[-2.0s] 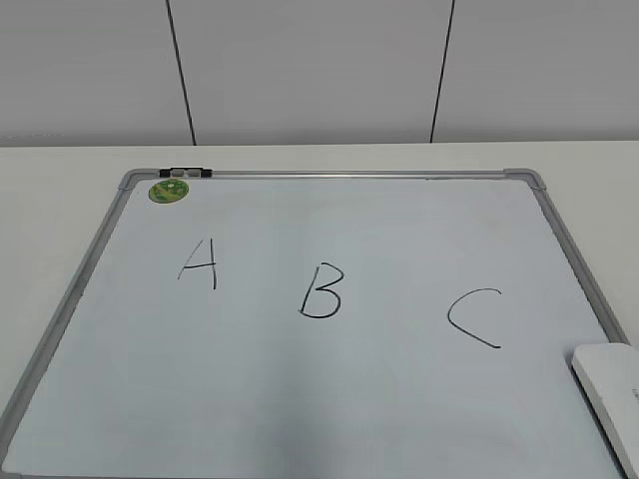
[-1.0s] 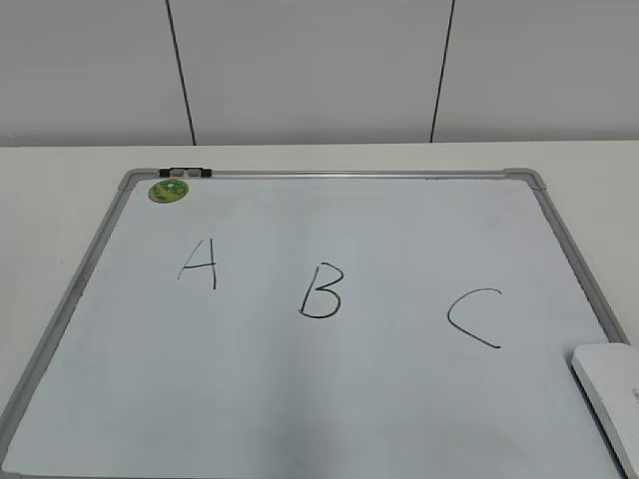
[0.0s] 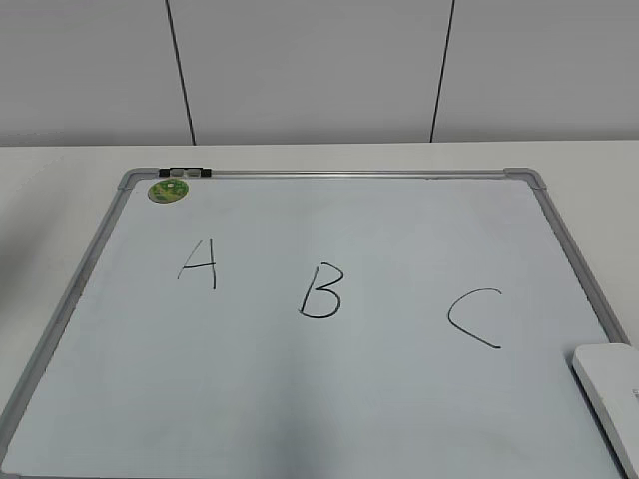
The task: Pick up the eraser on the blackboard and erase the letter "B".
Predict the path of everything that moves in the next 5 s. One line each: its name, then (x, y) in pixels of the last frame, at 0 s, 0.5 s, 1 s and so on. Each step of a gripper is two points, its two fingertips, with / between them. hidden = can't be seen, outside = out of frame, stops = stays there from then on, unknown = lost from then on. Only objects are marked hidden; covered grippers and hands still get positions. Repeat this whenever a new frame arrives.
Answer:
robot's left gripper: outside (46, 185)/(74, 184) (73, 212)/(98, 213) (95, 250)/(118, 251) (103, 261)/(126, 262) (116, 261)/(120, 261) stops
robot's right gripper: outside outside outside outside outside outside outside outside outside (628, 392)/outside (605, 400)/outside

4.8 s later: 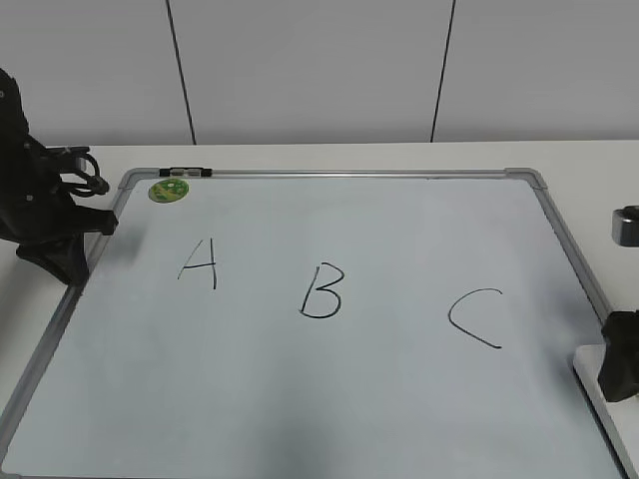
white eraser: (630, 410) (630, 410) (630, 410) (632, 410) (630, 410) (607, 357) (549, 311) (427, 273) (397, 268) (358, 286) (314, 311)
robot's right gripper: (613, 394)/outside (598, 405)/outside (601, 394)/outside (590, 410)/outside (597, 410)/outside (575, 385)/(635, 389) (510, 301)/(563, 299) (389, 266)/(432, 255) (361, 257)/(400, 247) (346, 271)/(385, 258) (299, 296)/(339, 280)

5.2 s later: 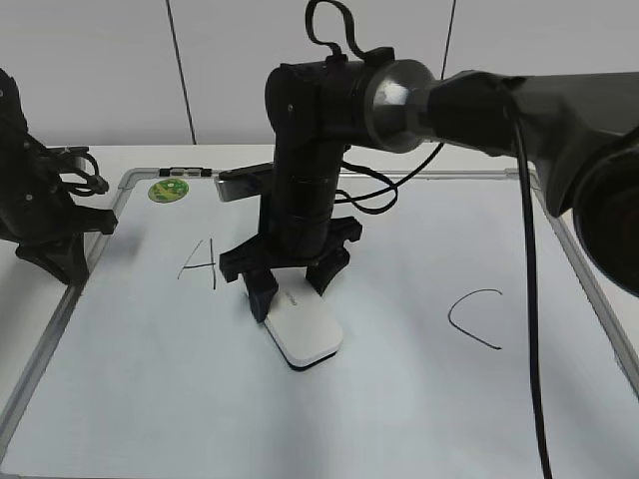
white eraser: (294, 322) (288, 330) (396, 205) (574, 266) (606, 297) (599, 319) (596, 312) (591, 310) (587, 320) stops
robot's right gripper: (258, 319)/(301, 302) (249, 318)/(293, 300) (370, 200)/(416, 190) (535, 258)/(593, 251) (572, 284)/(630, 287) (564, 310)/(616, 311) (562, 305)/(614, 307) (555, 299)/(605, 300) (555, 311)/(605, 311) (552, 311)/(609, 313) (554, 285)/(615, 286)

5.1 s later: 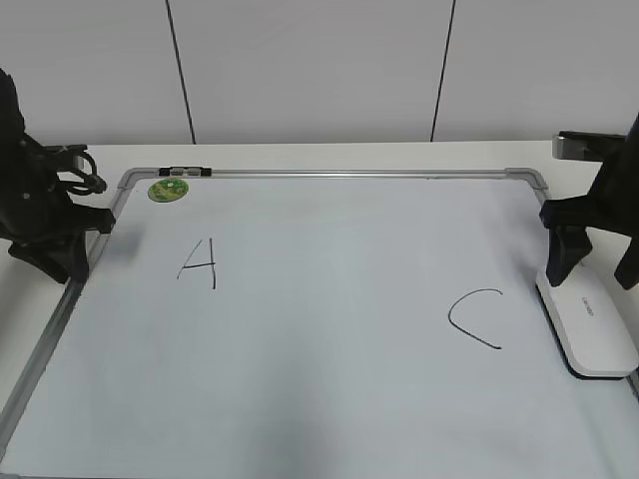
robot's left gripper: (113, 259)/(125, 259) (79, 232)/(128, 232) (59, 211)/(114, 210) (0, 196)/(65, 194) outside outside outside outside outside outside outside
robot's right gripper: (555, 281)/(617, 282) (565, 289)/(628, 293) (582, 262)/outside (584, 261)/outside (610, 329)/outside outside outside outside outside outside outside

